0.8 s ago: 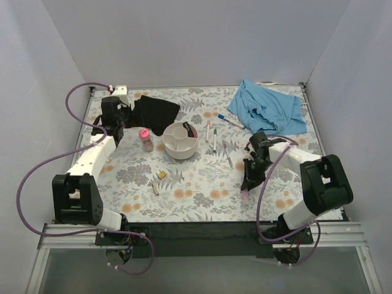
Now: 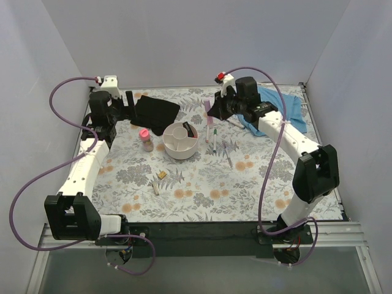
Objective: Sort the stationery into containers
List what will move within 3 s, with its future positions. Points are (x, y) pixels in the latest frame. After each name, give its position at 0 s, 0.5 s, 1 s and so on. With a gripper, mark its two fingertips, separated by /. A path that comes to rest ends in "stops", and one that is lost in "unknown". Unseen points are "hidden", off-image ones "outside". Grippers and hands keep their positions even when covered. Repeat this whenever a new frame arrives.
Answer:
light purple highlighter: (208, 113) (195, 115) (188, 119) (188, 124) (188, 128) stops
robot's left gripper: (112, 106)/(133, 105) (112, 108)/(133, 107) (113, 109)/(134, 107) (113, 109)/(133, 108) (119, 117)/(139, 118) (131, 126)/(148, 129) (125, 121)/(143, 123)
robot's right gripper: (209, 112)/(209, 112) (190, 111)/(190, 111) (188, 118)/(188, 118) (187, 120)/(191, 117) (221, 118)/(226, 117) (221, 124)/(227, 123) (223, 127)/(229, 125)

